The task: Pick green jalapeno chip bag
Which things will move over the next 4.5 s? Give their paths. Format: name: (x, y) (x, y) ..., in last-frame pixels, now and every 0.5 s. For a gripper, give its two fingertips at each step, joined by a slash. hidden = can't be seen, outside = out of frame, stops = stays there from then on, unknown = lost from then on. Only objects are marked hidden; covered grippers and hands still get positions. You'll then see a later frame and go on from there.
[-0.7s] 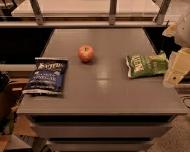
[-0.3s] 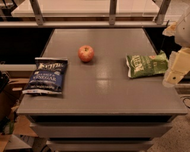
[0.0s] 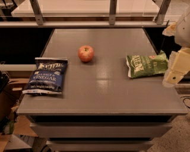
green jalapeno chip bag: (150, 65) (150, 65) (150, 65) (150, 65) (150, 65) (150, 65) (150, 65) (151, 64) (155, 58) (158, 49)
robot gripper: (168, 85)/(163, 34) (162, 83)/(154, 37) (156, 82)/(147, 40) (158, 82)/(148, 44) (157, 81)/(147, 47) (155, 80)/(147, 50) (153, 80)/(146, 54) (150, 74)/(148, 58) (151, 66)/(150, 54) (153, 56)/(152, 45)

